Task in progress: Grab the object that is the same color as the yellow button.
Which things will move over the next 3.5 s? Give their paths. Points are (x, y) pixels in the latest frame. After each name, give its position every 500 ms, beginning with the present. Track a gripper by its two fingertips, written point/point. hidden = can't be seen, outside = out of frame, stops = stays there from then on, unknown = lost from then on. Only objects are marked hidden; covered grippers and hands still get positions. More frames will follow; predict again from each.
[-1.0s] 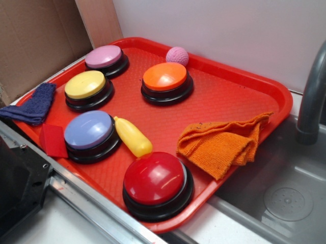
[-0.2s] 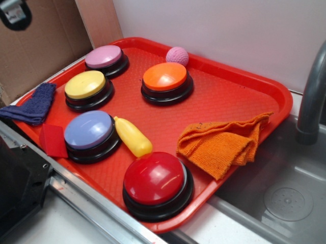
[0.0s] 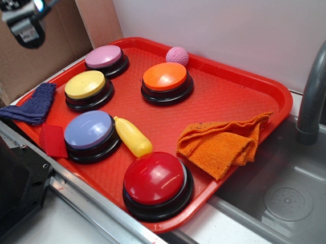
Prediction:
yellow toy banana: (133, 137) (133, 137) (133, 137) (135, 137) (138, 136) (139, 127) (126, 96) (102, 51)
robot's right gripper: (46, 11)/(49, 34) (123, 54)/(102, 85) (165, 105)/(136, 134) (167, 126)/(138, 154) (164, 137)/(139, 161) (163, 137)/(146, 155) (151, 101)/(141, 121) (114, 42)/(120, 55)

